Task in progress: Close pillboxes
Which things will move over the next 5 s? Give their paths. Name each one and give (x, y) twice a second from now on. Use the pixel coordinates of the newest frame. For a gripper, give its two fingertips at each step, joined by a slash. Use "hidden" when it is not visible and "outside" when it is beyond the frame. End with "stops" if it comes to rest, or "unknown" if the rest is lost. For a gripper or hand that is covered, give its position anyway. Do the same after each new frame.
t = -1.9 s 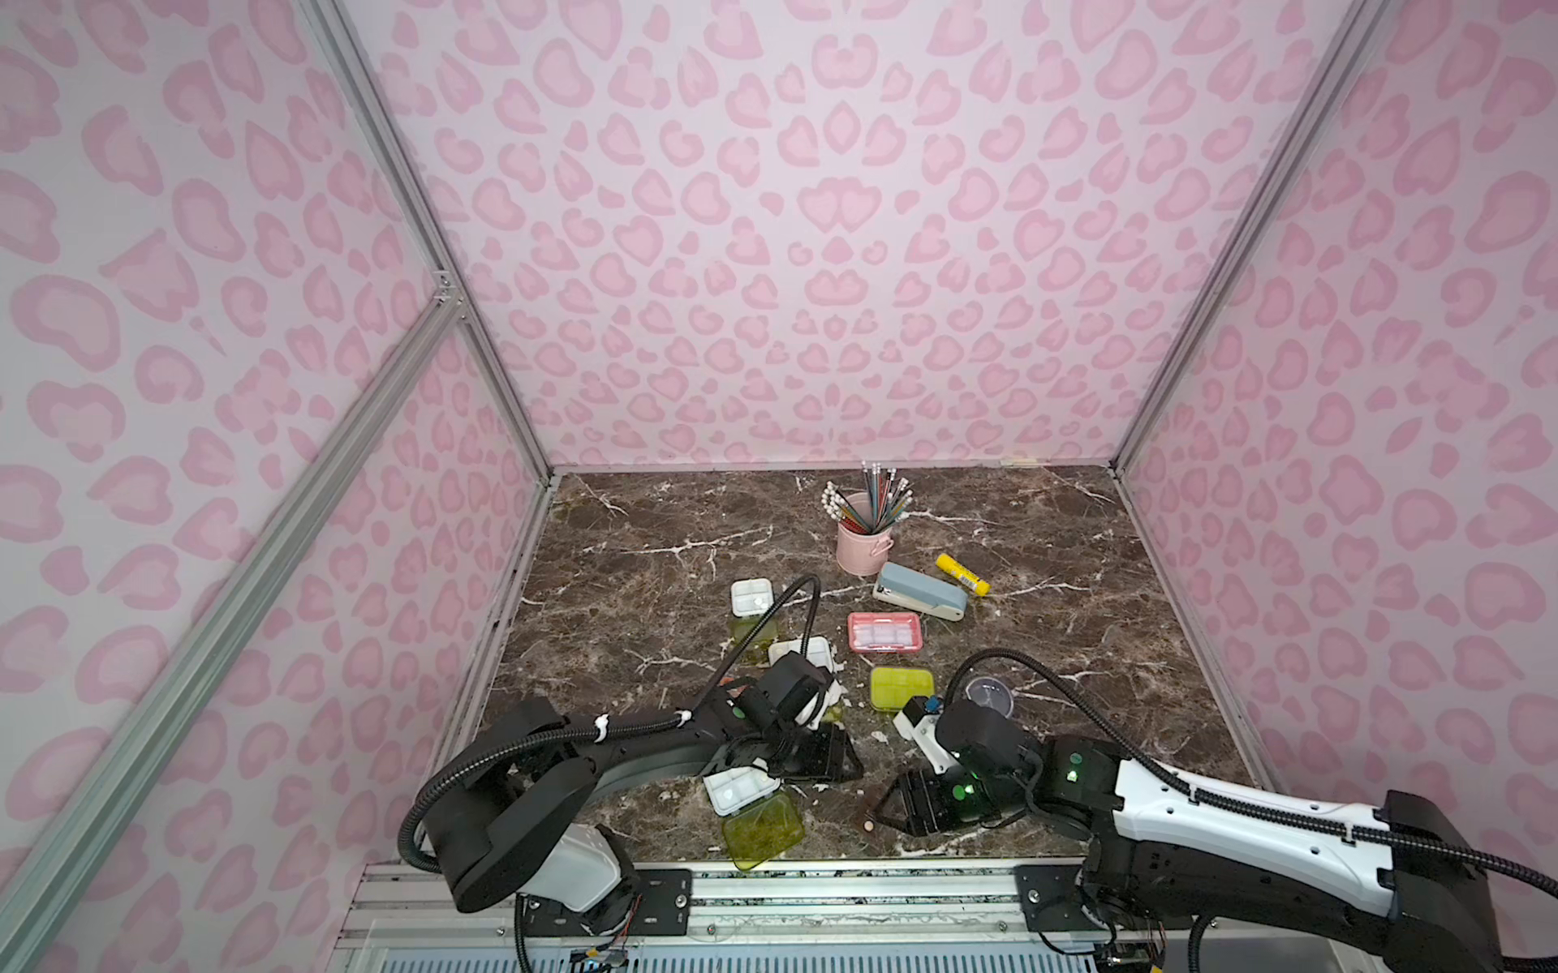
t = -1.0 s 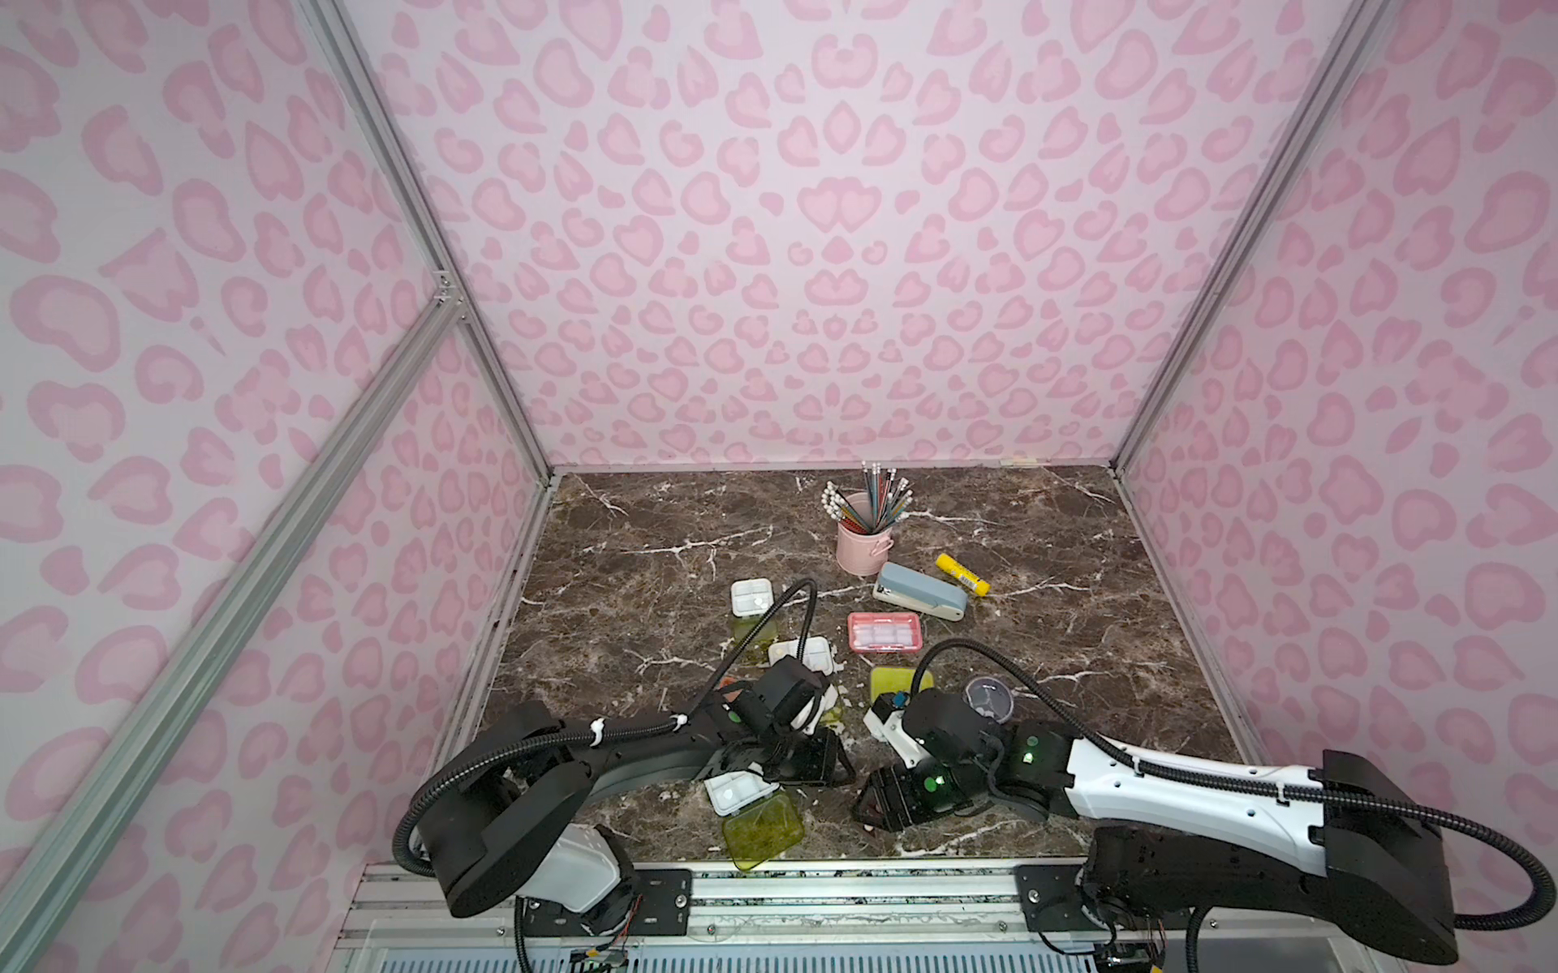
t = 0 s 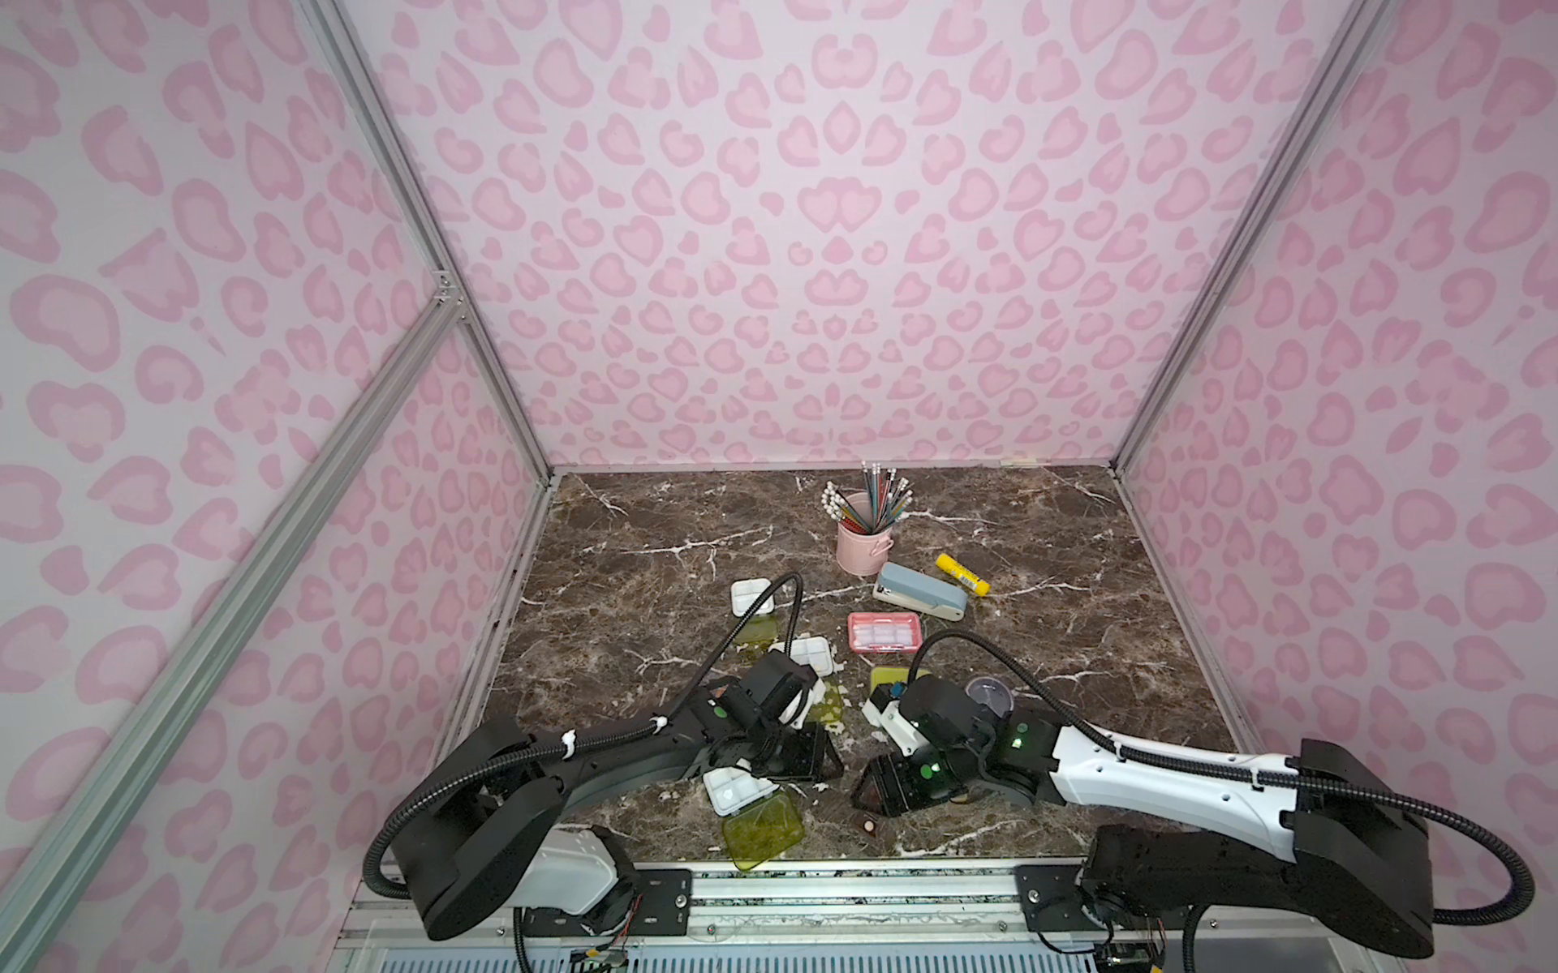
robot's left gripper: (822, 772)/(843, 772) (818, 768)/(839, 768) (816, 768)/(835, 767) (814, 767)/(834, 766) (812, 769)/(831, 768) (811, 769)/(830, 769) (811, 767)/(830, 766) (813, 759)/(839, 759) (809, 766)/(847, 763) (812, 792)/(853, 786) (846, 795)/(881, 791)
robot's right gripper: (853, 803)/(881, 795) (852, 804)/(880, 796) (851, 807)/(880, 799) (849, 809)/(877, 801) (846, 809)/(874, 800) (844, 809)/(872, 801) (837, 795)/(866, 787) (837, 769)/(868, 761) (871, 787)/(902, 779) (888, 822)/(916, 814) (885, 830)/(911, 822)

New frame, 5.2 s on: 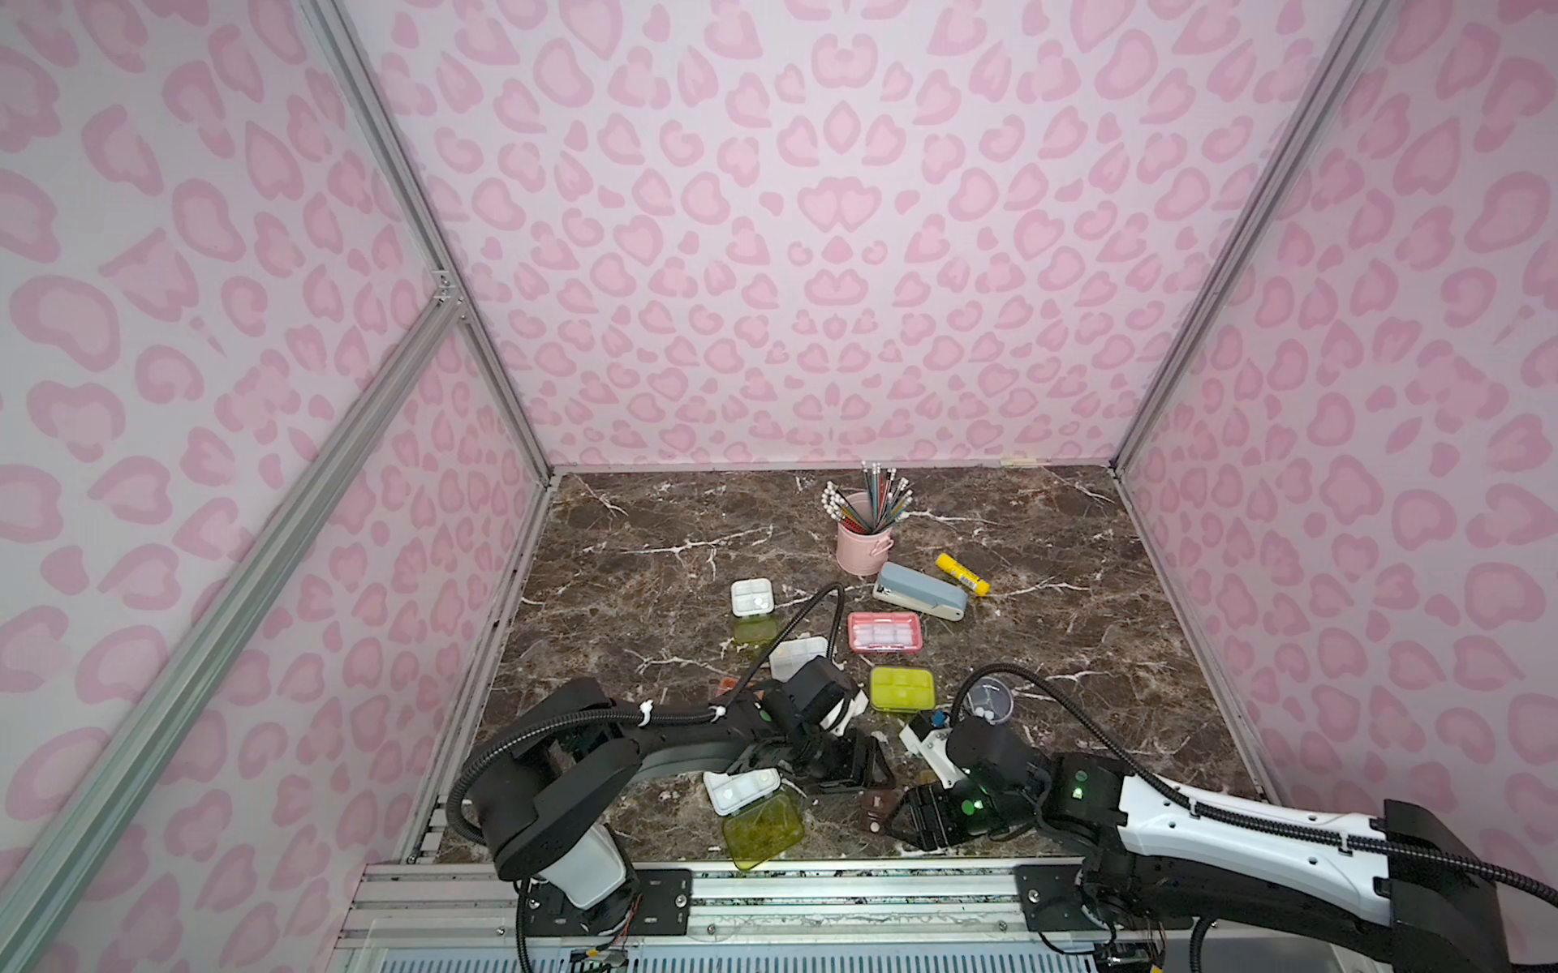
robot's left gripper: (860, 789)/(894, 785) (869, 777)/(902, 776) (848, 776)/(883, 775) (843, 783)/(875, 782) (841, 779)/(871, 778) (831, 763)/(858, 760) (782, 733)/(807, 731) (770, 742)/(794, 739) stops
robot's right gripper: (885, 830)/(911, 823) (881, 831)/(906, 824) (869, 835)/(894, 827) (854, 830)/(879, 821) (841, 828)/(865, 817) (864, 825)/(867, 824) (846, 832)/(847, 831) (854, 818)/(855, 818) stops

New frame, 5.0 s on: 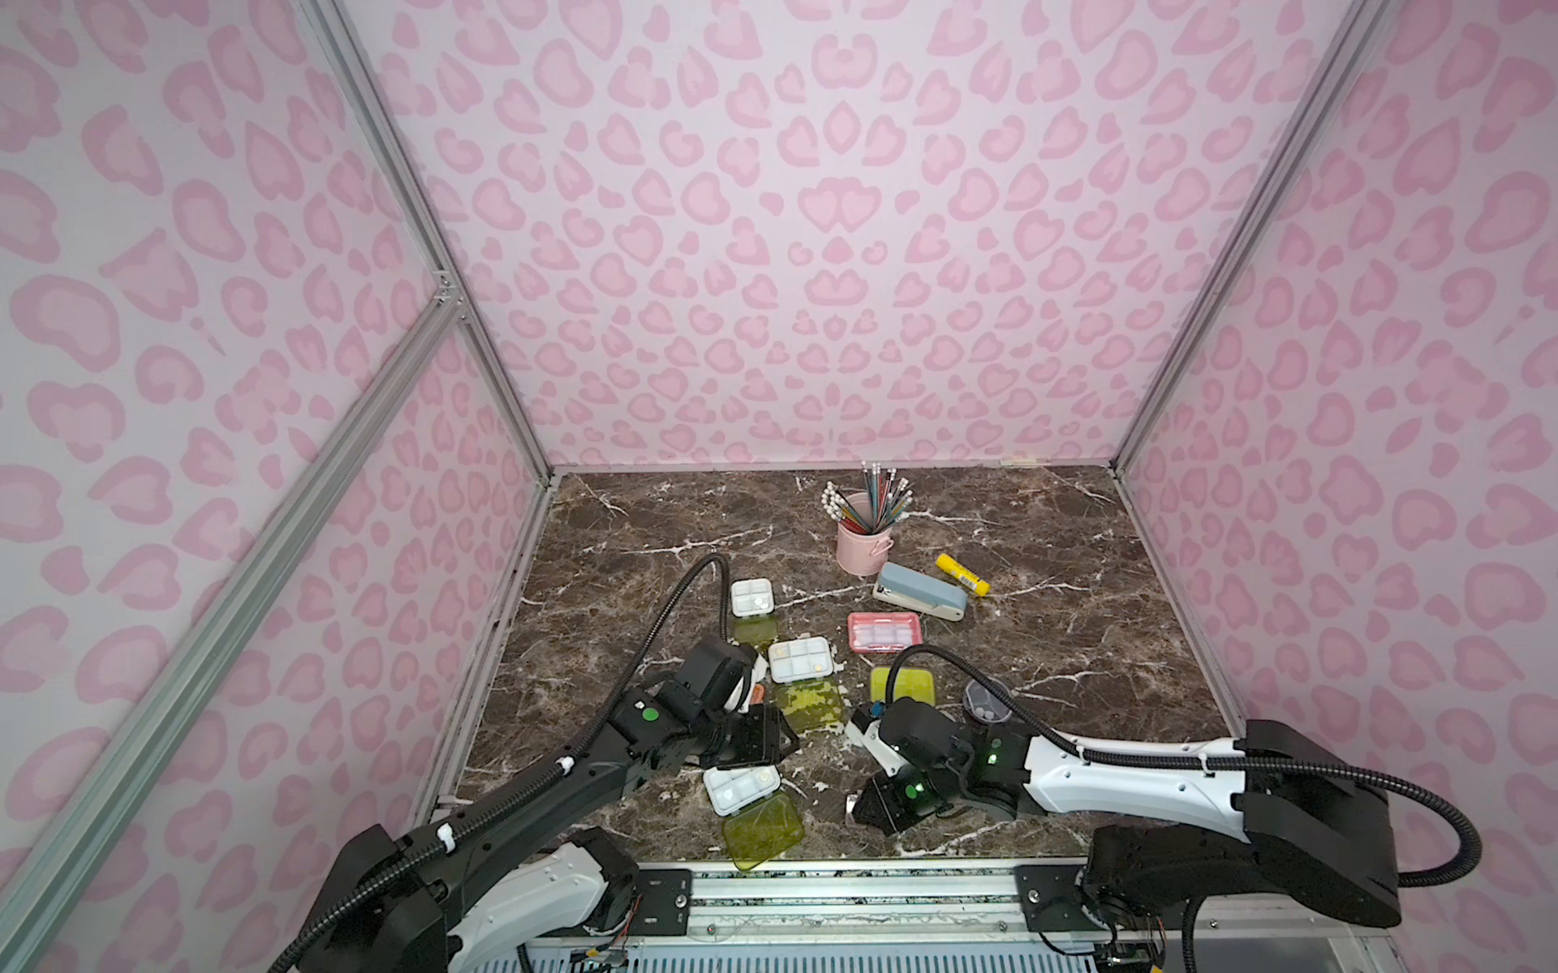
robot's right gripper: (855, 818)/(860, 815) (854, 818)/(860, 815) (850, 819)/(857, 816) (848, 820)/(855, 816) (844, 812)/(852, 808) (815, 779)/(832, 770) (830, 801)/(845, 791) (840, 829)/(855, 818) stops

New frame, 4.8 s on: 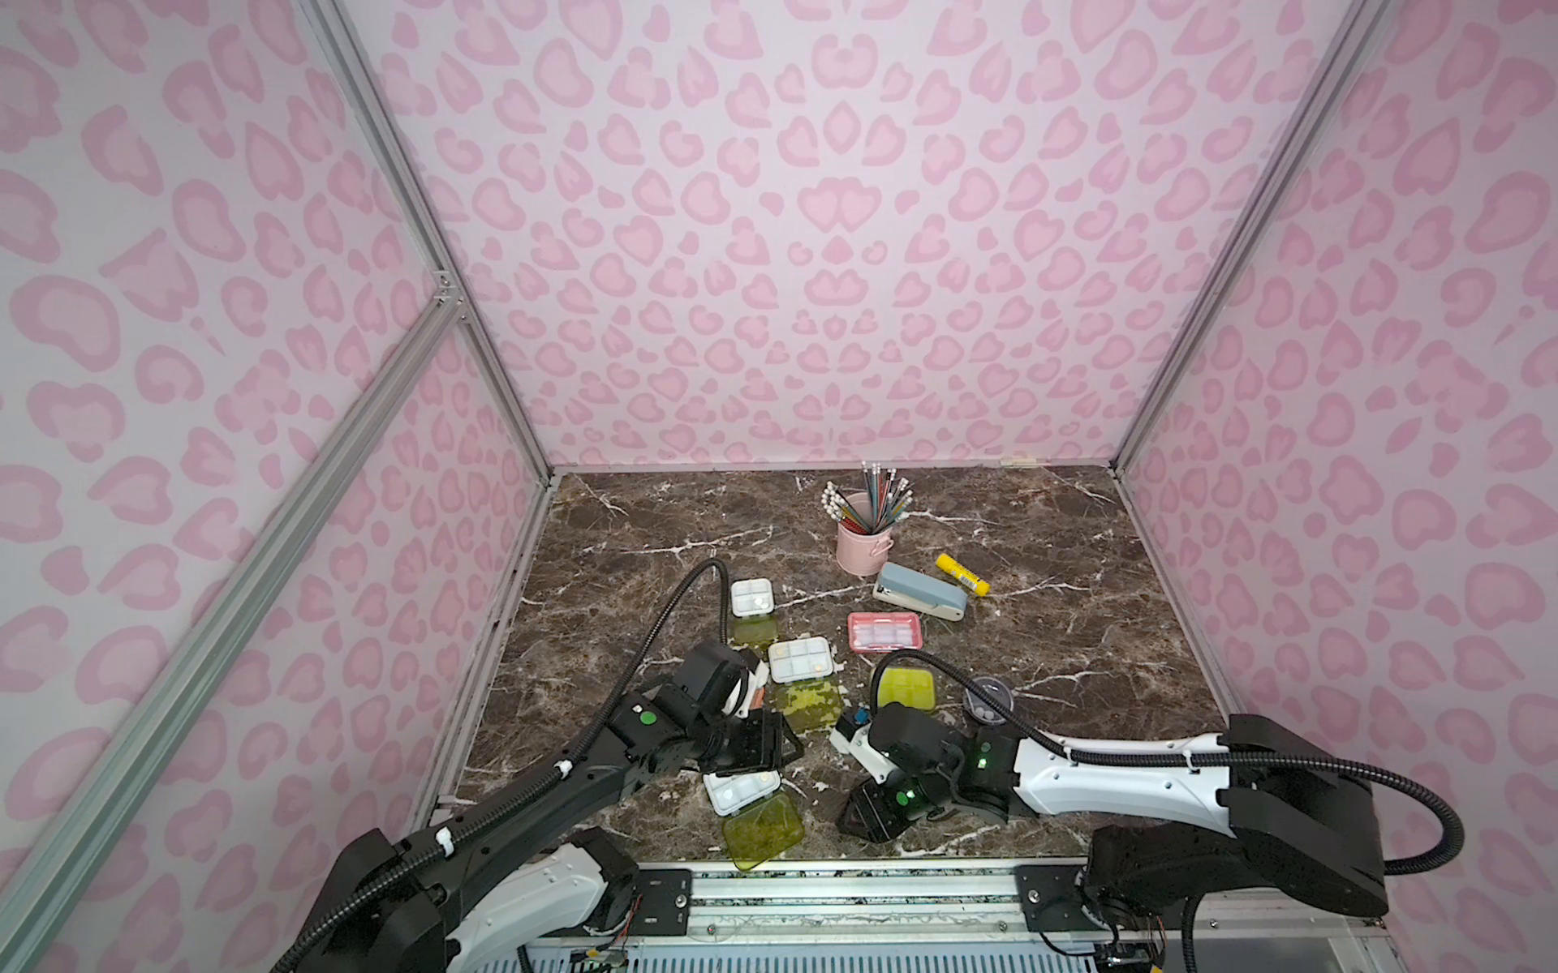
robot's left gripper: (768, 755)/(802, 750) (767, 757)/(801, 752) (768, 754)/(802, 749) (762, 740)/(798, 735) (746, 725)/(791, 710) (765, 666)/(807, 649) (795, 629)/(835, 615) (795, 645)/(835, 633) (792, 655)/(832, 642) stops
robot's right gripper: (840, 828)/(856, 817) (835, 829)/(850, 818) (837, 817)/(852, 805) (805, 775)/(828, 756) (803, 743)/(835, 725) (846, 709)/(879, 707) (824, 713)/(856, 714) (813, 716)/(846, 721) (814, 718)/(848, 728) (810, 703)/(841, 719) (805, 700)/(831, 718)

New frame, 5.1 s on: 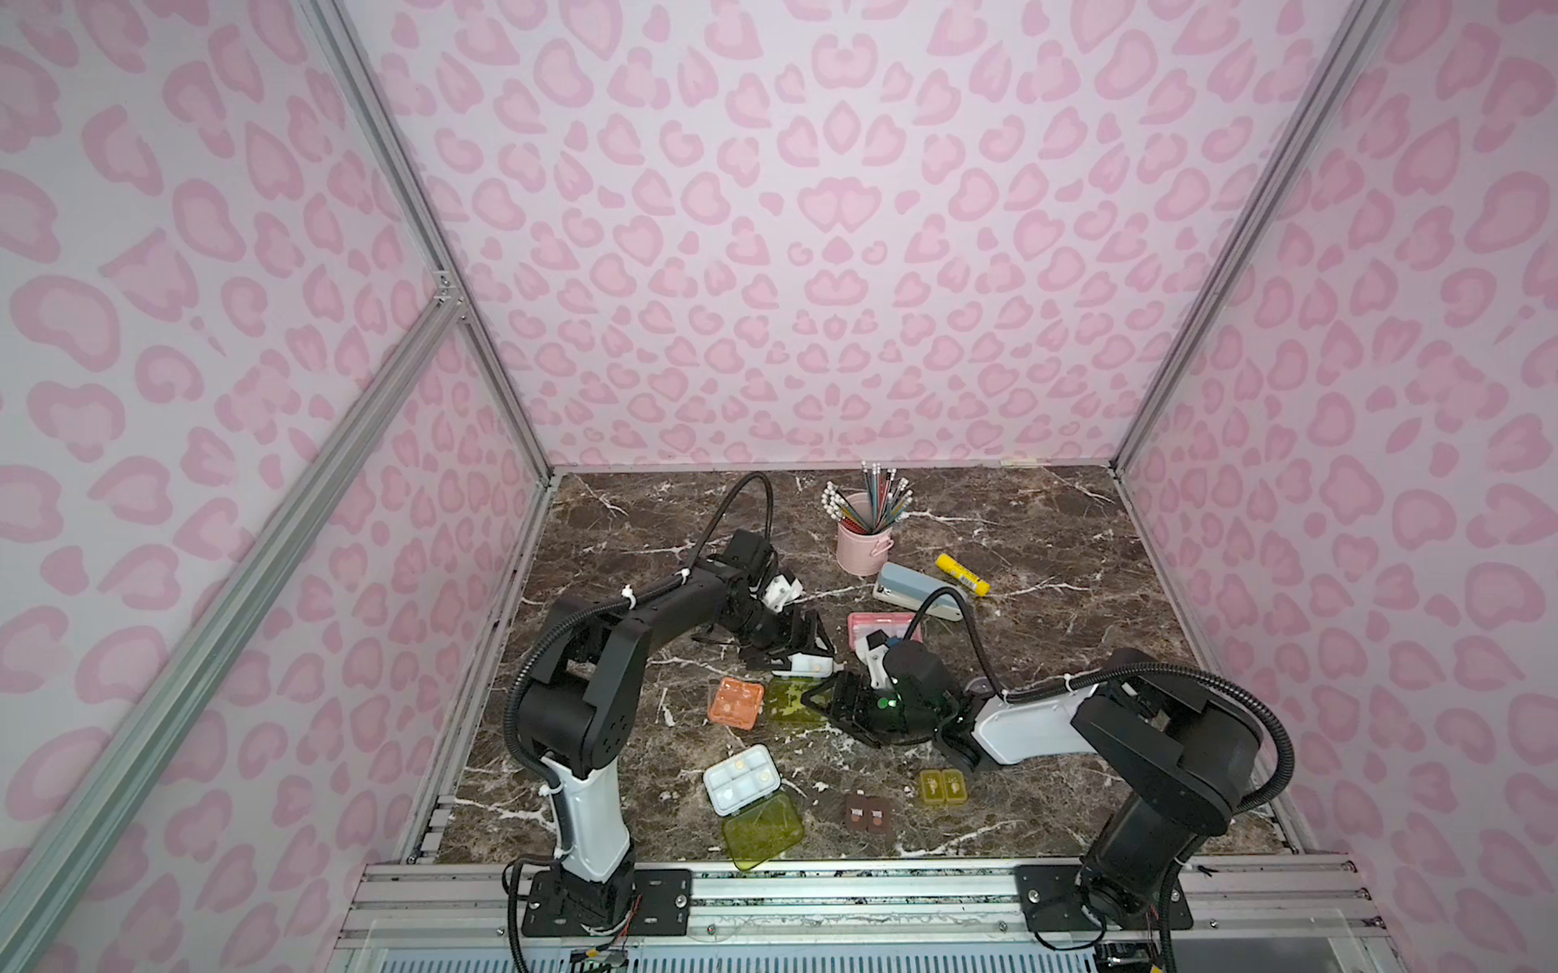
robot's left gripper: (793, 667)/(834, 654) (793, 667)/(834, 654) (799, 652)/(839, 640) (792, 636)/(832, 624) (771, 619)/(811, 604) (739, 627)/(778, 609) (721, 638)/(759, 617) (724, 647)/(761, 627) (749, 653)/(786, 633) (763, 646)/(802, 628) (772, 648)/(812, 632)
robot's right gripper: (803, 699)/(828, 718) (793, 688)/(814, 706) (783, 677)/(805, 693) (785, 662)/(808, 677) (790, 647)/(812, 662) (791, 639)/(814, 655) (793, 638)/(816, 653) (798, 633)/(822, 646) (811, 637)/(837, 646) (835, 632)/(861, 642) (846, 628)/(871, 638)

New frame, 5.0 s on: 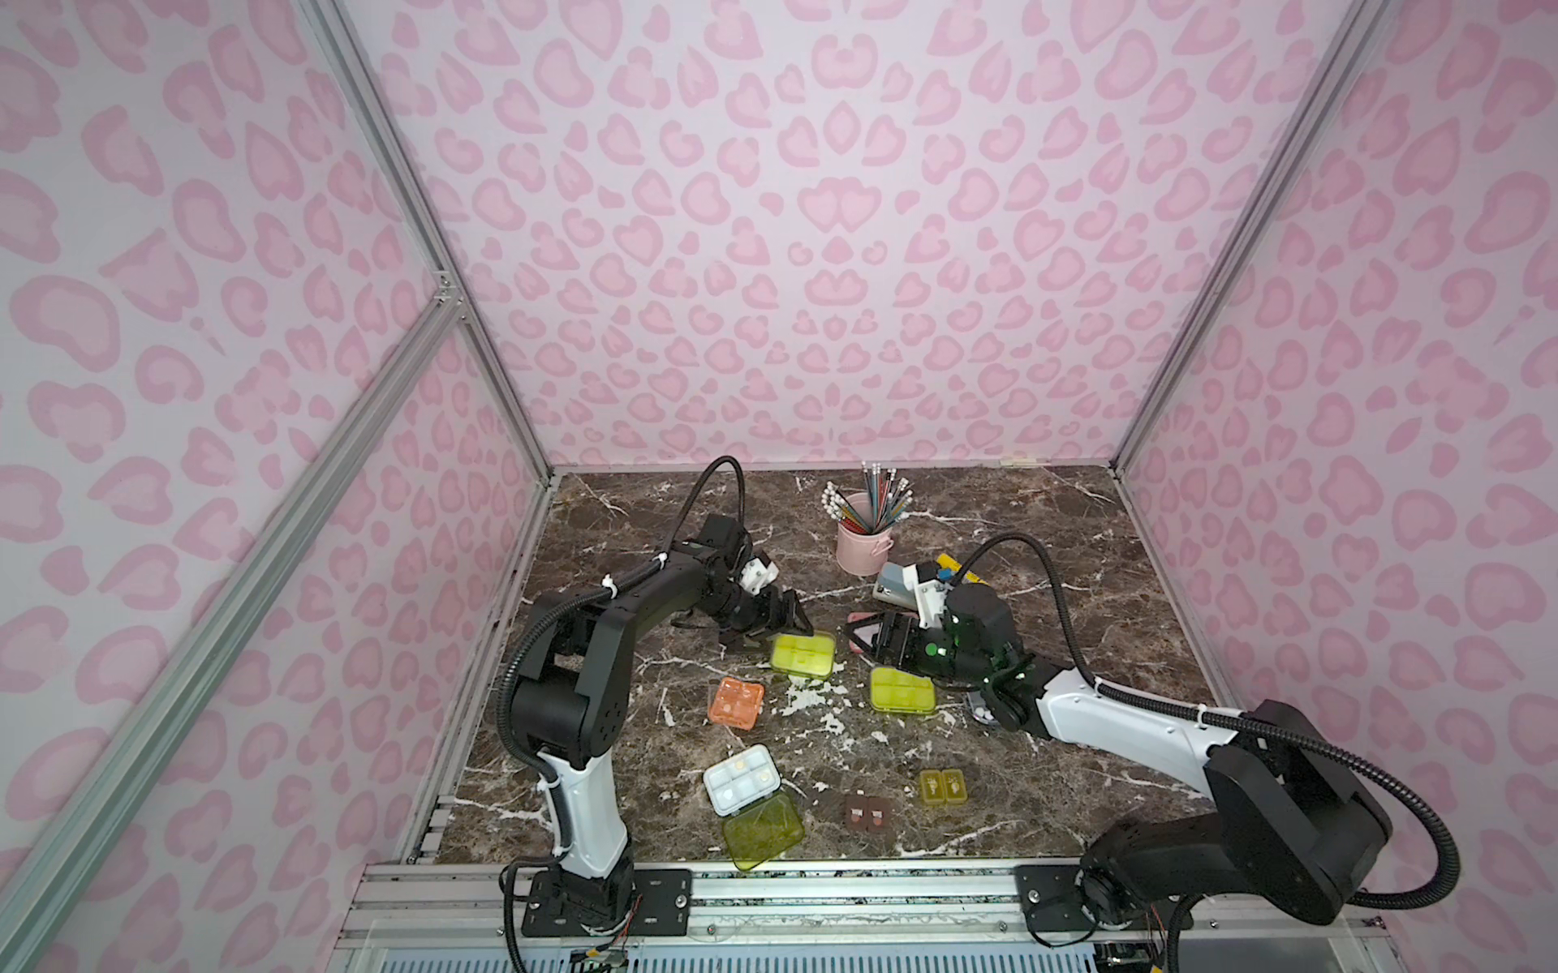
robot's left gripper: (772, 648)/(812, 632) (784, 655)/(825, 641) (796, 657)/(838, 644) (797, 660)/(841, 649) (783, 642)/(828, 632) (792, 647)/(834, 633) (796, 643)/(838, 631) (774, 653)/(819, 643) (779, 656)/(823, 644) (796, 655)/(840, 645) (782, 619)/(827, 610)

